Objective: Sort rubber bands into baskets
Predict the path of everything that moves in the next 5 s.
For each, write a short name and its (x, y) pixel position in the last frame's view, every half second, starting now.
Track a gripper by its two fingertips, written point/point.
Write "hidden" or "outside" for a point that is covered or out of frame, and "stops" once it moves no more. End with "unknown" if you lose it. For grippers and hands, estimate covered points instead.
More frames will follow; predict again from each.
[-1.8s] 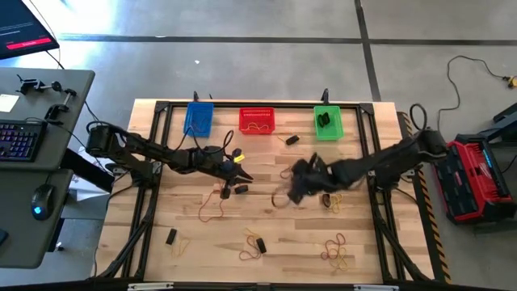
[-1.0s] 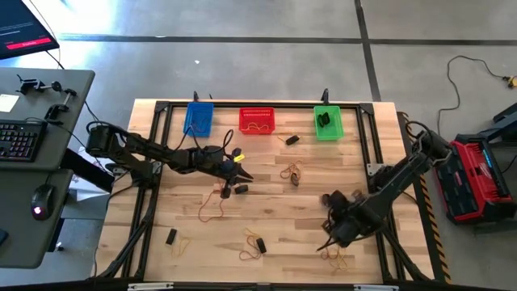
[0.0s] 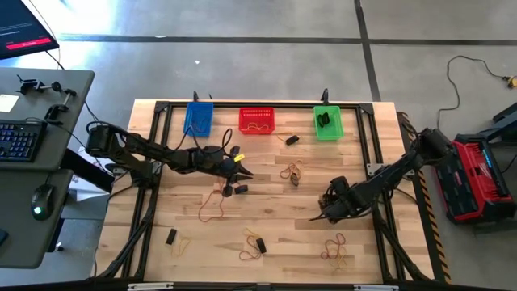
robot's left gripper: (253, 176)/(253, 178) (253, 176)/(253, 178) (253, 176)/(253, 178) (253, 176)/(253, 178) (253, 168)/(253, 168) (248, 164)/(248, 164) (243, 167)/(243, 167) stops
robot's right gripper: (334, 201)/(341, 199) (337, 200)/(338, 199) (334, 177)/(334, 177) (310, 148)/(310, 148) (280, 120)/(280, 120) (273, 106)/(273, 106) (265, 107)/(265, 107) (262, 110)/(265, 108) (260, 114)/(264, 110) (258, 120)/(258, 120) (256, 120)/(256, 120)

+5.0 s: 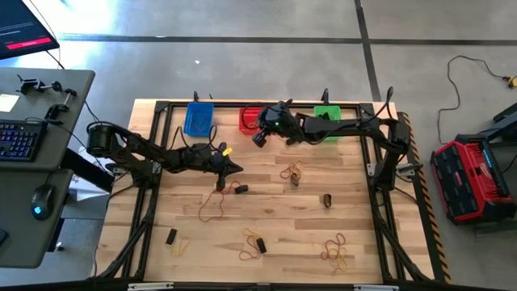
robot's left gripper: (243, 170)/(243, 170) (240, 173)/(240, 173) (235, 183)/(235, 183) (215, 194)/(215, 194) (207, 192)/(208, 196) (208, 195)/(209, 199) (208, 196)/(209, 200) (210, 196)/(212, 201) (210, 195)/(211, 198) (215, 193)/(215, 193) (215, 188)/(216, 193)
robot's right gripper: (256, 120)/(256, 120) (254, 139)/(254, 139) (261, 161)/(261, 161) (273, 173)/(273, 173) (275, 178)/(275, 178) stops

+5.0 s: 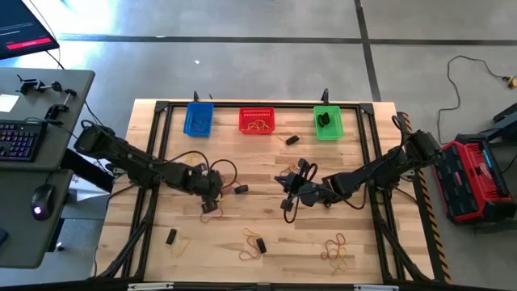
red rubber band: (211, 206) (211, 206) (211, 206) (210, 202) (208, 195) hidden hidden (196, 122) stops
robot's left gripper: (215, 188)/(216, 193) (215, 188)/(216, 192) (215, 188)/(216, 193) (218, 190)/(218, 190) (216, 157)/(216, 157) (205, 117)/(205, 117) (201, 94)/(201, 94) (197, 100)/(197, 100) (201, 110)/(201, 110) (199, 114)/(199, 114) (198, 113)/(200, 115)
robot's right gripper: (275, 178)/(275, 178) (275, 179)/(275, 179) (275, 179)/(275, 179) (275, 179)/(275, 179) (275, 179)/(275, 179) (275, 179)/(275, 179) (275, 180)/(275, 180) (274, 182)/(274, 182) (275, 186)/(275, 186) (275, 193)/(275, 193) (276, 194)/(276, 194)

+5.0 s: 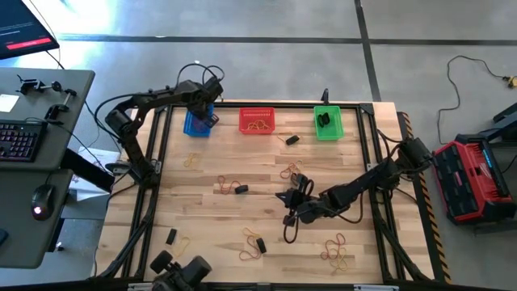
robot's left gripper: (198, 113)/(200, 115) (205, 107)/(207, 110) (244, 121)/(244, 121) (243, 170)/(243, 170) (234, 214)/(234, 214) (233, 215)/(233, 215) (232, 220)/(232, 220) (240, 231)/(238, 236) (244, 232)/(242, 237) (244, 229)/(243, 234) (246, 225)/(244, 231)

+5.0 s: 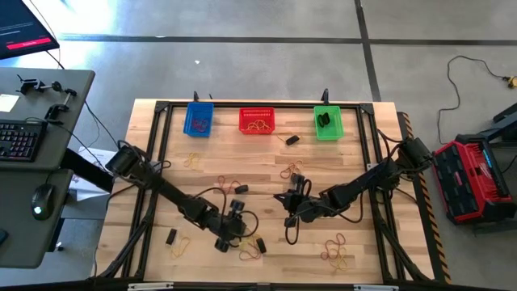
yellow rubber band: (252, 237) (252, 237) (247, 209) (249, 154) (257, 126) stops
robot's left gripper: (246, 225)/(244, 231) (245, 228)/(245, 229) (248, 197)/(248, 197) (252, 143)/(252, 143) (253, 109)/(253, 109) (257, 114)/(257, 114) (255, 115)/(255, 115) (256, 119)/(256, 120) (257, 119)/(258, 123) (262, 130)/(262, 131) (257, 164)/(257, 164)
robot's right gripper: (274, 196)/(274, 196) (274, 196)/(274, 196) (274, 196)/(274, 196) (273, 196)/(273, 196) (273, 196)/(273, 196) (273, 196)/(273, 196) (273, 197)/(273, 197) (273, 197)/(273, 197) (274, 197)/(274, 197) (274, 197)/(274, 197) (286, 208)/(286, 208)

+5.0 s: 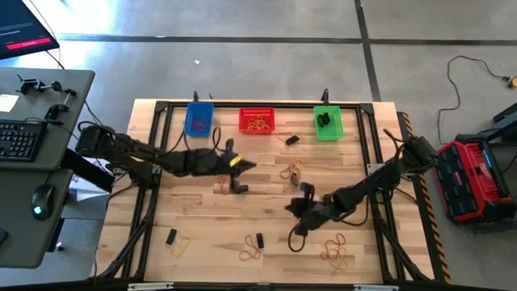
wide black band: (292, 140) (292, 140) (292, 140) (292, 140) (292, 140) hidden hidden hidden hidden hidden (325, 121)
robot's left gripper: (257, 164)/(257, 164) (256, 183)/(256, 183) stops
robot's right gripper: (286, 208)/(286, 208) (299, 190)/(300, 188) (291, 151)/(297, 146) (293, 141)/(300, 135) (292, 138)/(297, 135) (292, 137)/(292, 136) (293, 129)/(293, 129) (313, 119)/(313, 119) (327, 116)/(327, 116) (331, 121)/(331, 121) (328, 124)/(329, 124)

